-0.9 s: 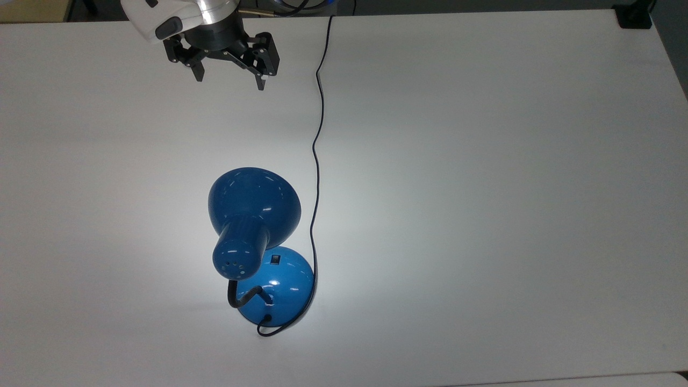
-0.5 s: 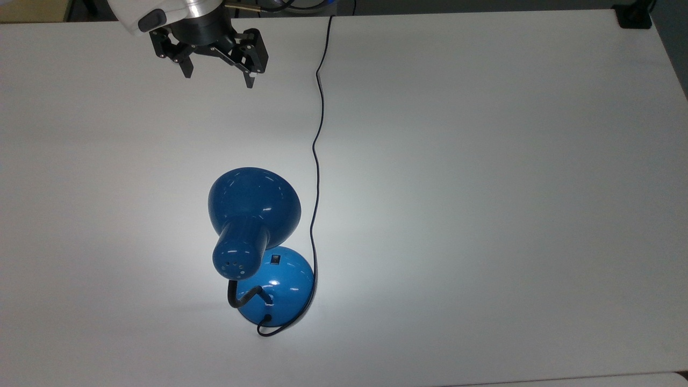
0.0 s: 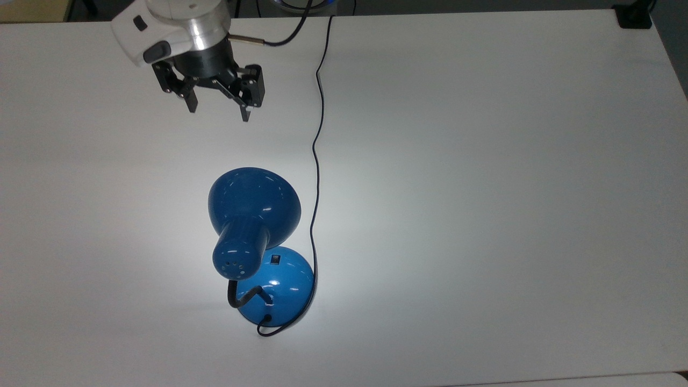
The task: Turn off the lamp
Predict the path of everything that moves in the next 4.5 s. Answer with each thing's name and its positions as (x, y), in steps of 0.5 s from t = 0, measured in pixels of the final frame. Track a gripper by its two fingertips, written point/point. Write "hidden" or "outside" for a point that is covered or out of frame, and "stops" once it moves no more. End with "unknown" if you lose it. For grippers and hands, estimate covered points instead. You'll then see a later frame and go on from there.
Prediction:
gripper: (194, 104)/(245, 111) (238, 180)/(241, 180) (251, 230)/(251, 230) (261, 254)/(261, 255) (265, 257)/(265, 257) (281, 258)/(281, 258) (281, 258)/(282, 258) (286, 256)/(286, 256) (294, 238)/(294, 238) (266, 144)/(279, 145)

